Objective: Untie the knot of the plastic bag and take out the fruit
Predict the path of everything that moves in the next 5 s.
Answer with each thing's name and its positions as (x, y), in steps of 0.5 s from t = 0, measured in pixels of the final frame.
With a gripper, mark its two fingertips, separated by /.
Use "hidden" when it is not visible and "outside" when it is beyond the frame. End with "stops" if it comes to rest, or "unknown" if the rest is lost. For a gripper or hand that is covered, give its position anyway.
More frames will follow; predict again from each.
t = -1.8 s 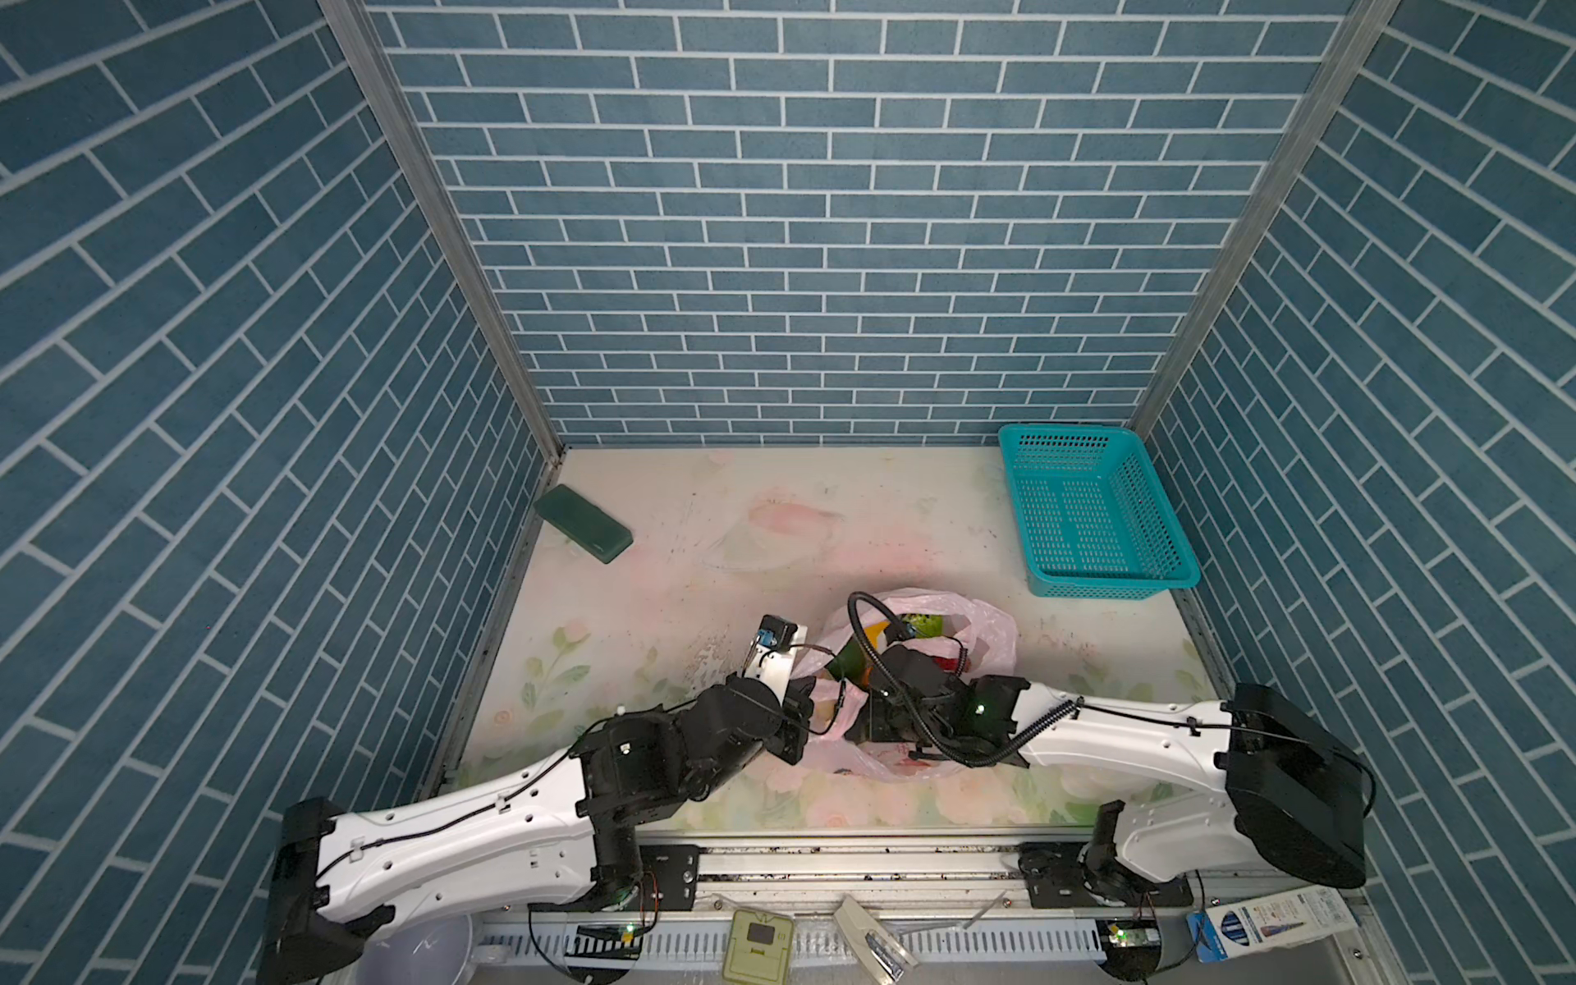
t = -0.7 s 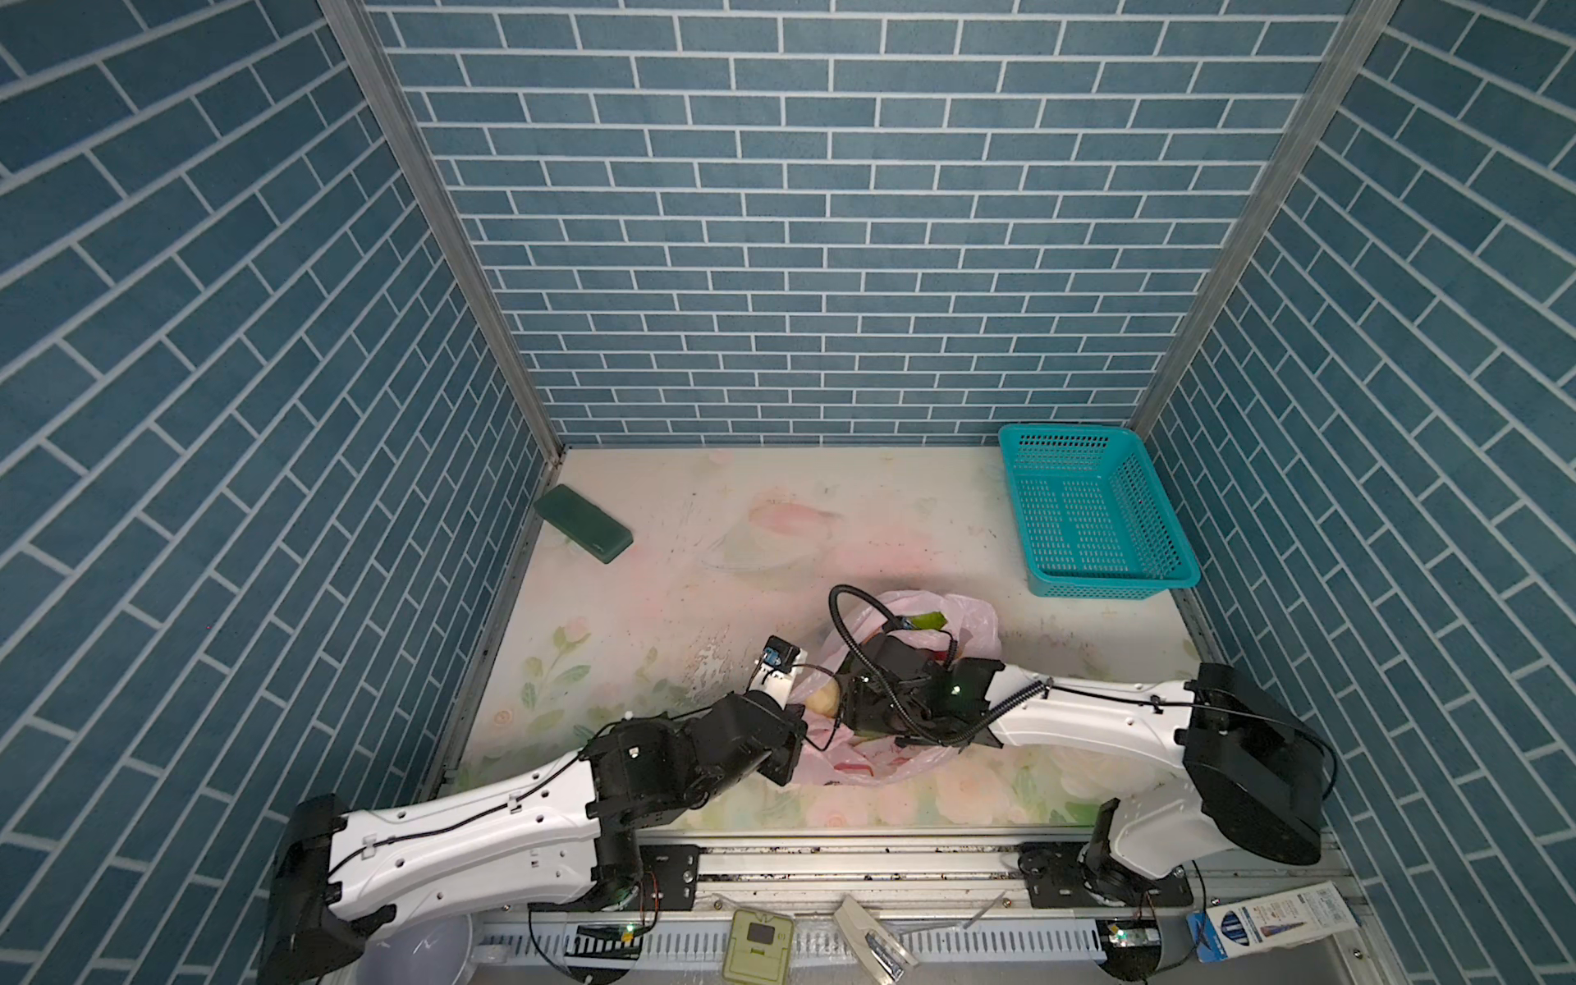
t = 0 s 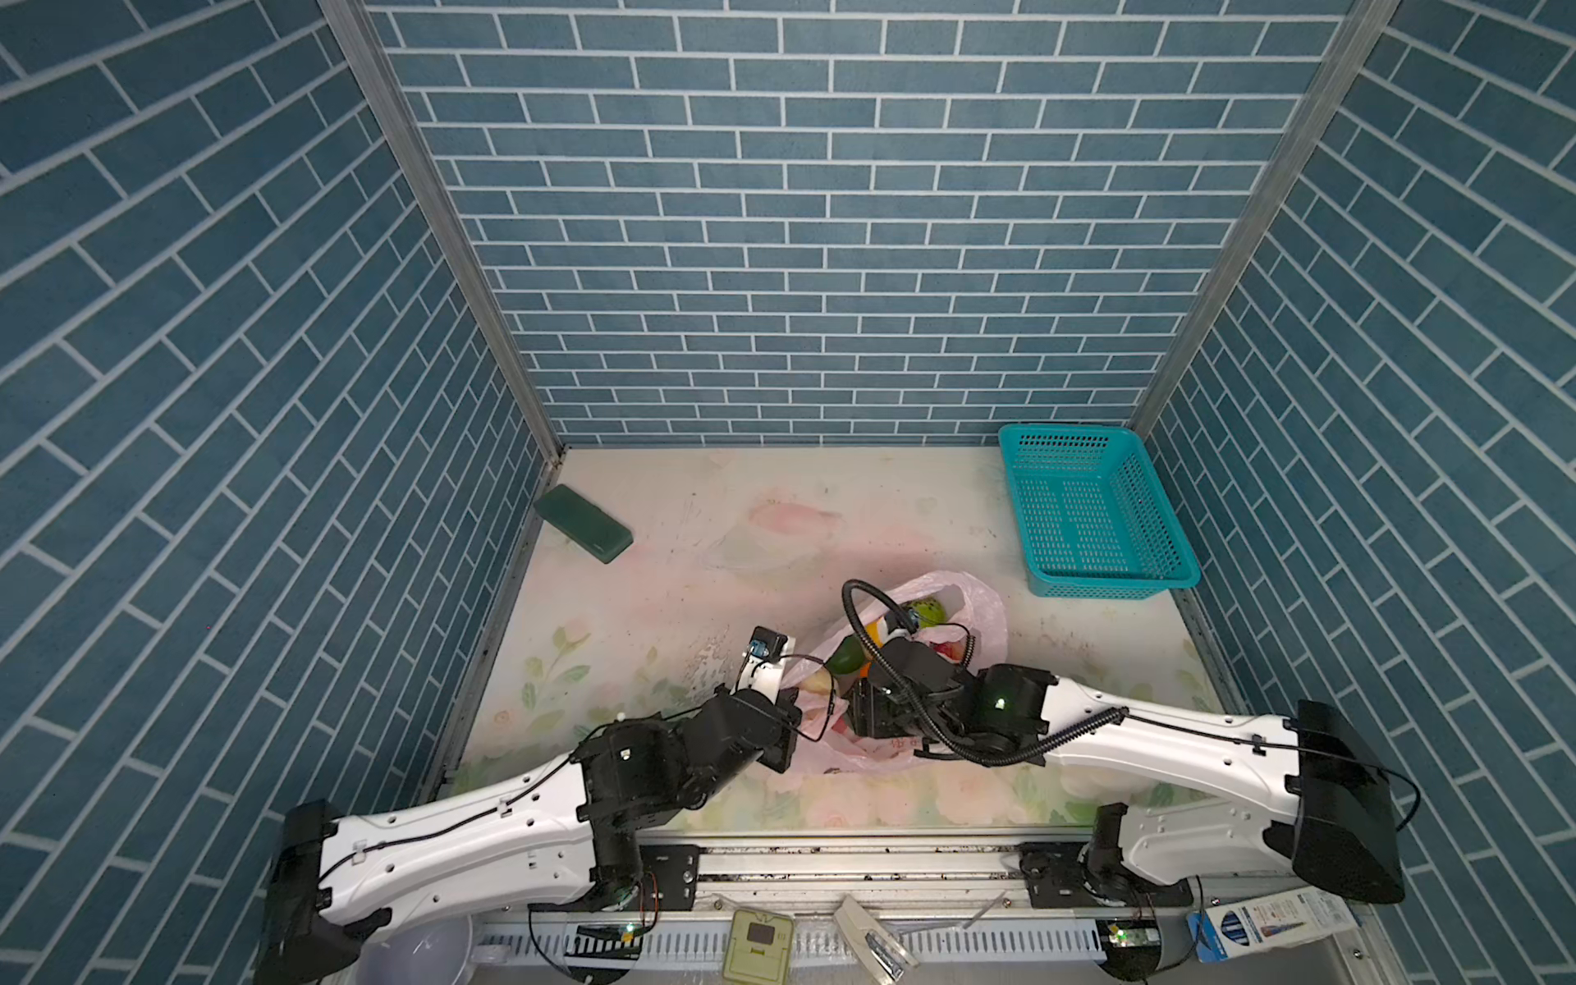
dark green round fruit: (859, 709) (870, 680) (915, 620) (1010, 515) (1036, 528) (1062, 541) (1083, 552) hidden (1071, 554) stops
robot's right gripper: (846, 700)/(888, 697) (858, 689)/(902, 684) (871, 608)/(915, 608) (996, 502)/(1036, 519) (1049, 519)/(1083, 542) (1042, 523)/(1088, 550) (1024, 498)/(1075, 523) (917, 571)/(973, 574) (847, 638)/(903, 624) (869, 712)/(920, 684) (877, 722)/(929, 697)

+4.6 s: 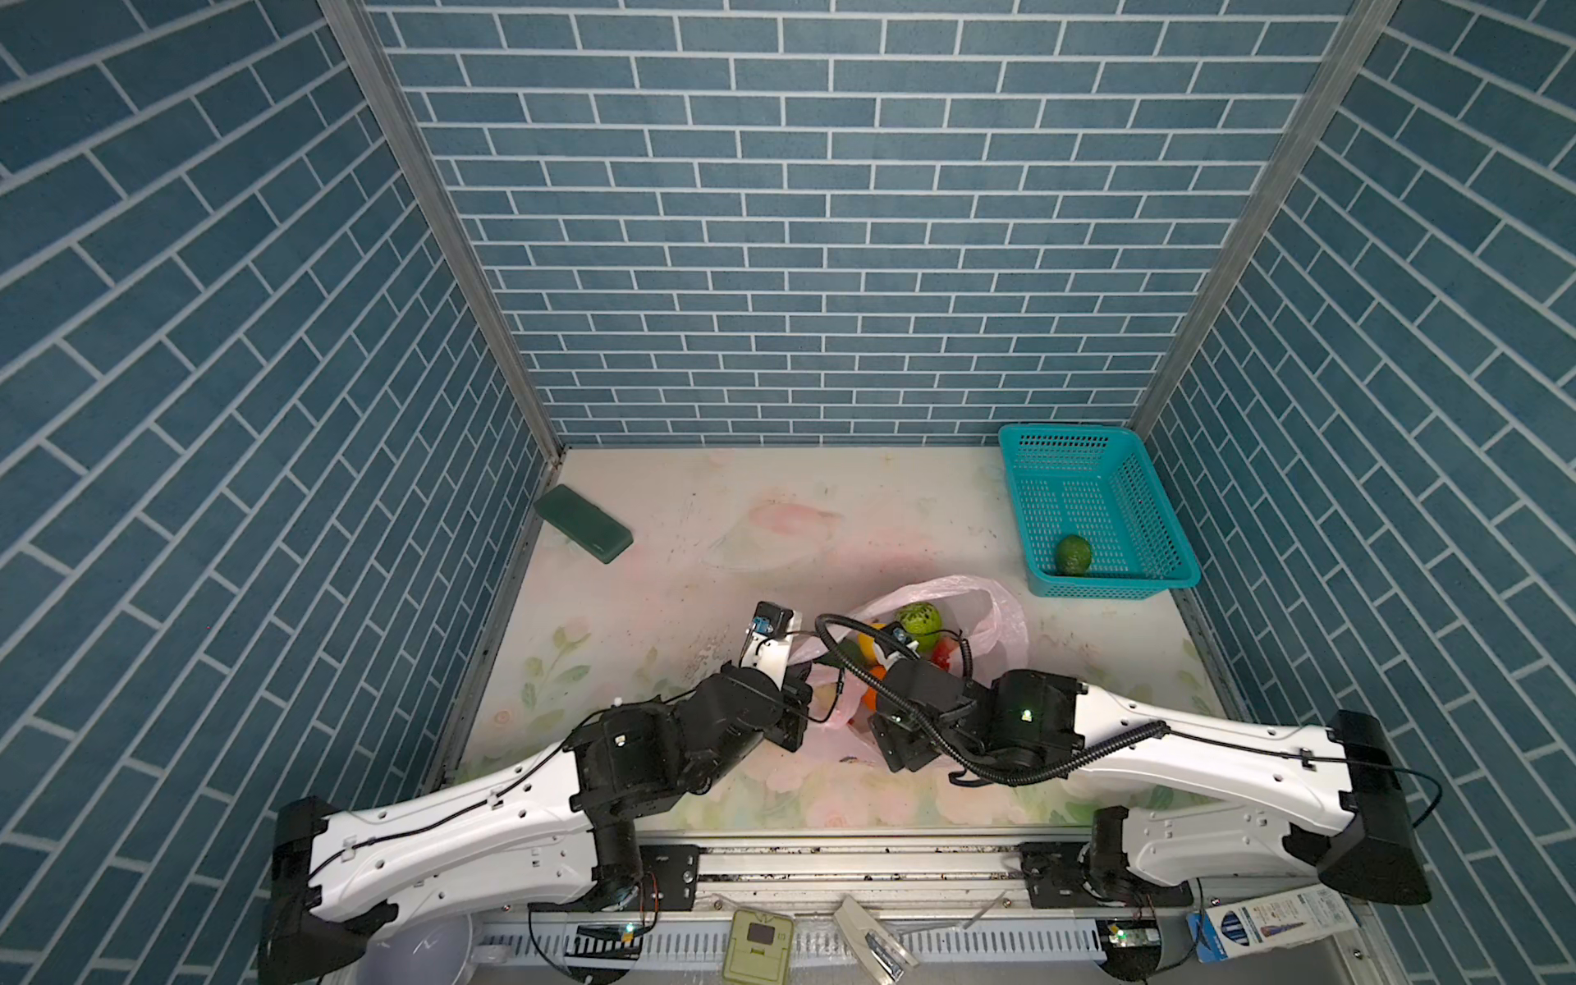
yellow round fruit: hidden hidden hidden hidden hidden hidden hidden hidden (895, 675) (901, 665) (953, 617)
robot's left gripper: (810, 666)/(810, 667) (816, 670)/(817, 671) (849, 705)/(849, 706) (844, 715)/(845, 716) (838, 715)/(839, 716) (837, 717)/(838, 717) (839, 719)/(840, 720) (836, 711)/(836, 711) (832, 687)/(833, 687) stops
robot's right gripper: (873, 725)/(923, 695) (872, 717)/(925, 698) (902, 683)/(962, 684) (902, 694)/(961, 703) (865, 678)/(923, 687) (880, 660)/(938, 674) (887, 656)/(940, 672) (891, 655)/(924, 664) (873, 678)/(907, 680) (883, 656)/(919, 657) (895, 615)/(932, 615)

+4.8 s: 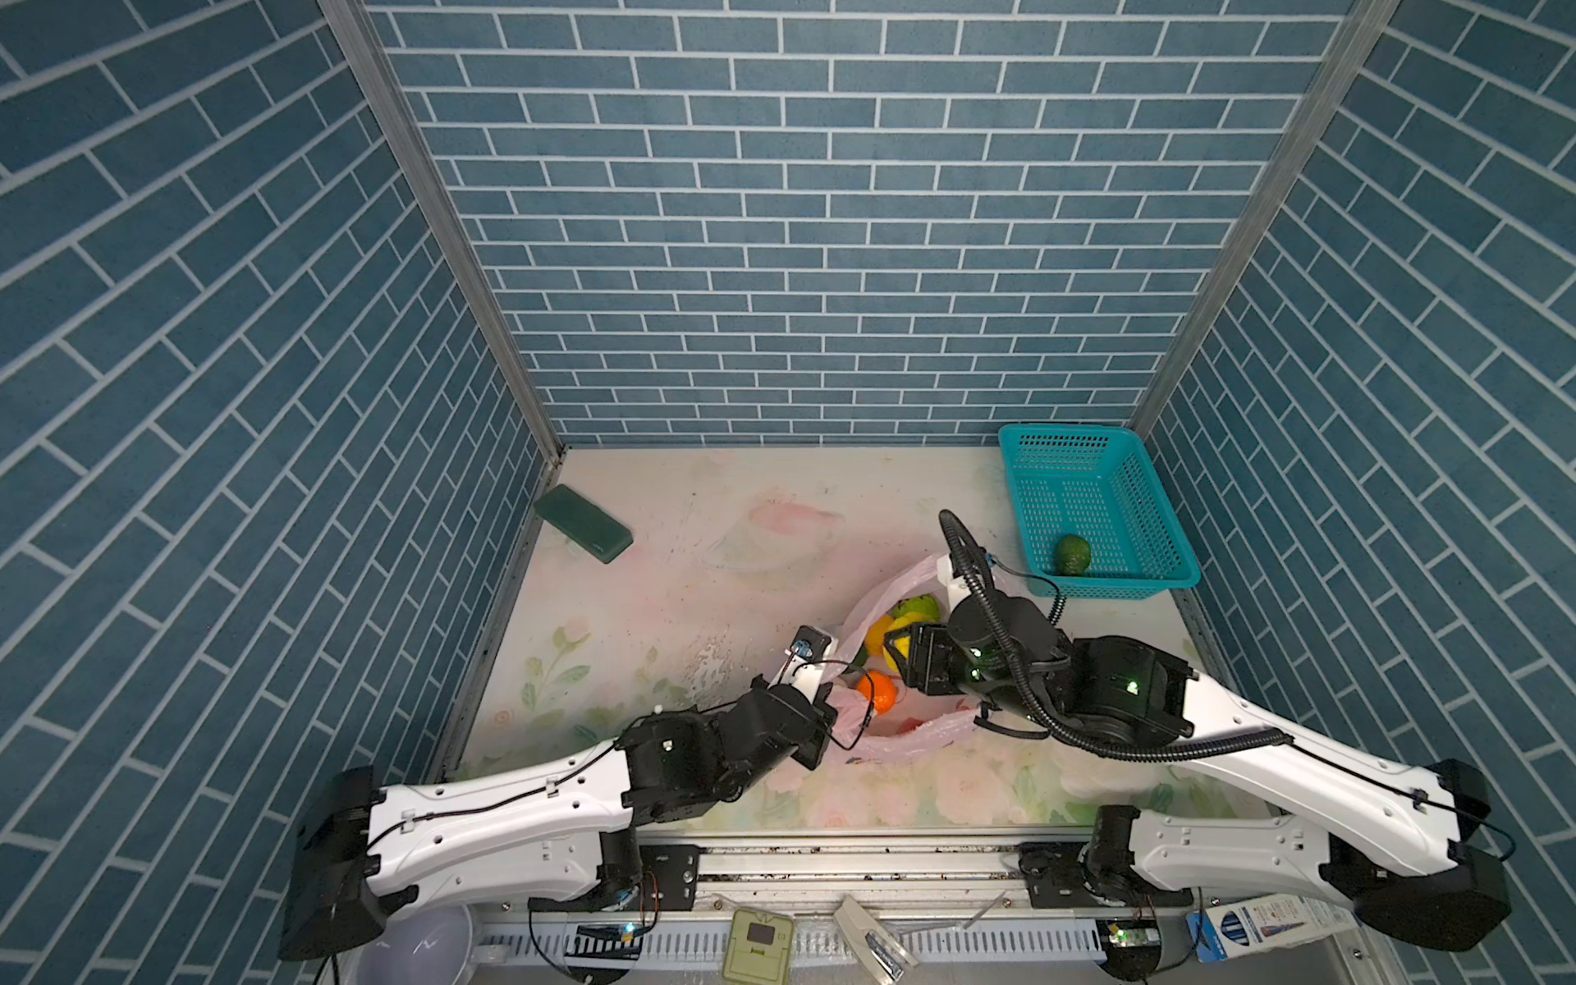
dark green round fruit: (1071, 554) hidden (1071, 554) (1071, 556) (1097, 561) (1129, 569) hidden hidden (1125, 574) stops
yellow round fruit: (909, 650) (1004, 579) (1074, 528) (1074, 528) (1059, 529) (1047, 518) hidden hidden (1049, 520) stops
robot's right gripper: (886, 639)/(924, 639) (962, 558)/(999, 566) (1075, 506)/(1109, 527) (1068, 504)/(1095, 524) (1042, 512)/(1080, 538) (1046, 496)/(1087, 523) (972, 518)/(1019, 532) (877, 583)/(926, 579) (869, 669)/(920, 651) (901, 709)/(949, 683) (891, 727)/(935, 700)

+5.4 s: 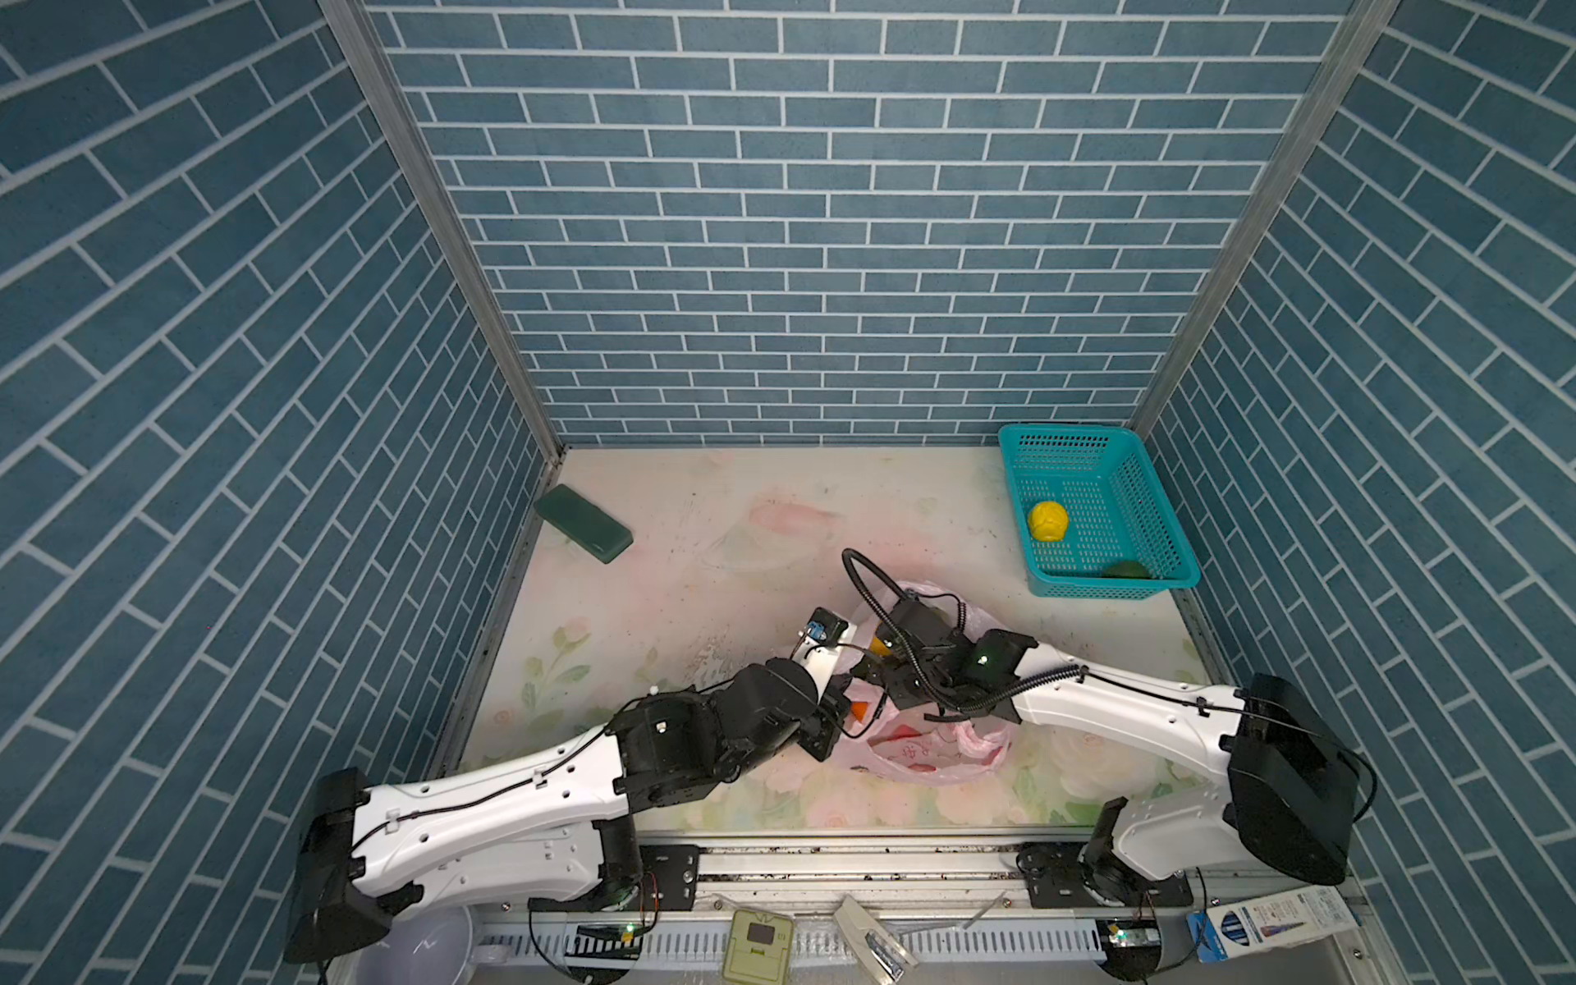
yellow-orange fruit: (882, 650) (889, 655) hidden hidden hidden (889, 655) (882, 665) (892, 644) (963, 602) (1061, 548) (1090, 529)
robot's right gripper: (869, 680)/(921, 668) (886, 640)/(945, 644) (862, 633)/(913, 648) (858, 625)/(900, 643) (867, 627)/(895, 641) (871, 632)/(899, 645) (863, 657)/(896, 663) (869, 639)/(905, 642) (938, 586)/(974, 594) (1049, 531)/(1083, 551) (1078, 517)/(1105, 538)

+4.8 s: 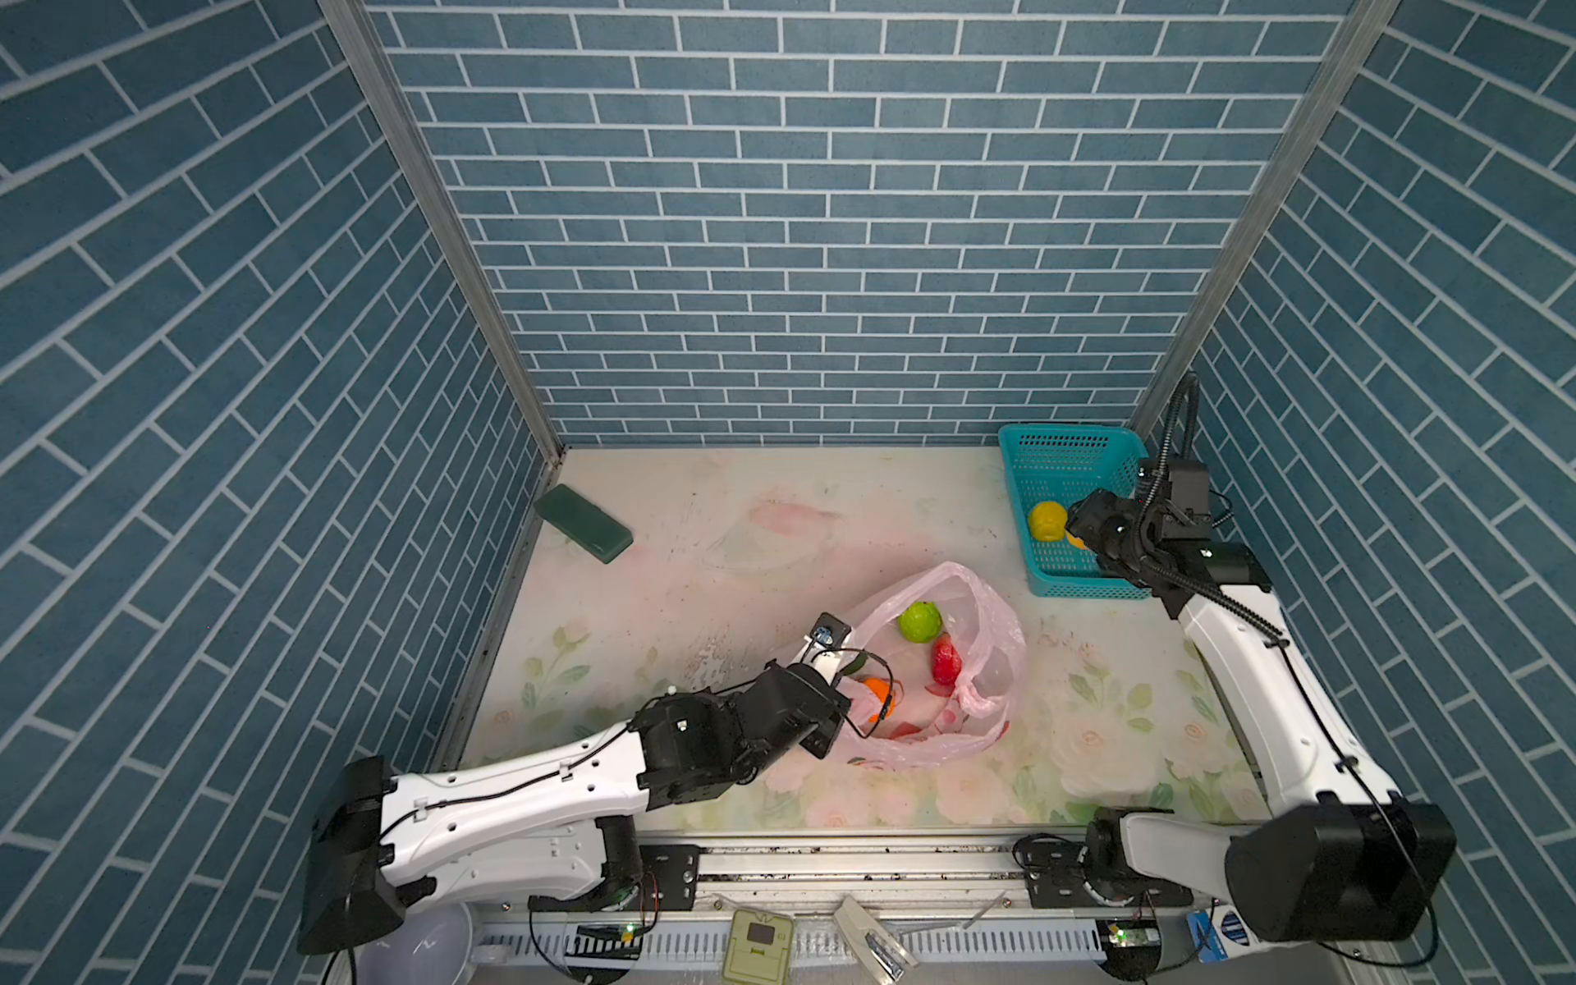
yellow-orange fruit: (1086, 527) (1093, 533) (1084, 557) hidden hidden (1079, 564) stops
robot's left gripper: (839, 677)/(840, 678) (840, 678)/(841, 678) (839, 677)/(840, 677) (836, 674)/(837, 675) (832, 672)/(833, 672) (831, 670)/(832, 670) (832, 664)/(833, 665) (840, 661)/(841, 661) (853, 667)/(854, 668) (861, 678)/(862, 679) (874, 674)/(875, 675)
robot's right gripper: (1074, 509)/(1103, 531) (1080, 514)/(1107, 534) (1070, 513)/(1112, 542) (1057, 487)/(1101, 515) (928, 576)/(977, 582) (883, 638)/(933, 632) (888, 703)/(932, 689) (882, 702)/(925, 692) (846, 662)/(892, 664) (901, 615)/(953, 629) (893, 617)/(946, 630)

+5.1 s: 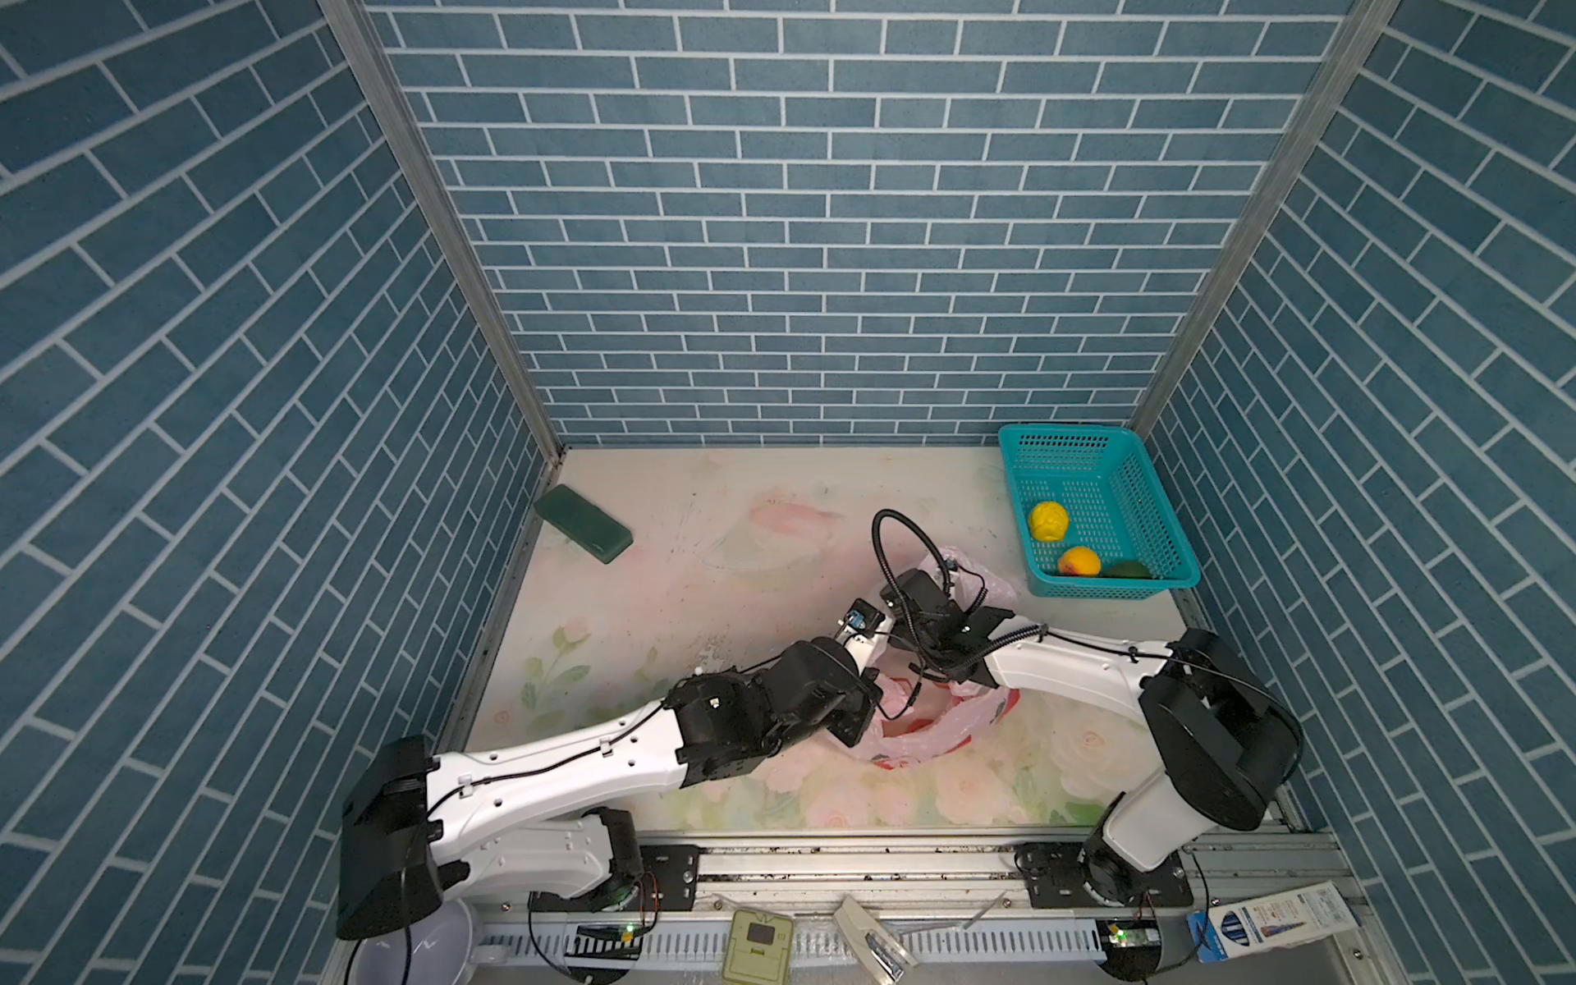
pink plastic bag: (941, 662) (941, 655) (941, 653) (935, 646) (929, 639) (928, 640) (931, 643) (928, 643) stops
light green fruit: hidden hidden hidden hidden (882, 640) (889, 628) (911, 613) (980, 547) (1047, 532) (1113, 517) (1118, 542)
robot's left gripper: (876, 673)/(877, 674) (879, 678)/(879, 678) (868, 677)/(869, 677) (862, 671)/(863, 671) (852, 664)/(852, 665) (852, 665)/(853, 666) (849, 665)/(850, 665) (847, 666)/(848, 667) (845, 657)/(846, 658) (843, 645)/(844, 646) (841, 644)/(842, 645)
robot's right gripper: (891, 611)/(945, 624) (895, 606)/(932, 613) (880, 605)/(917, 612) (852, 636)/(890, 638) (869, 645)/(909, 646) (873, 627)/(915, 628) (886, 614)/(929, 617) (959, 543)/(1000, 558) (1066, 512)/(1103, 538) (1100, 502)/(1131, 530) (1105, 523)/(1135, 552)

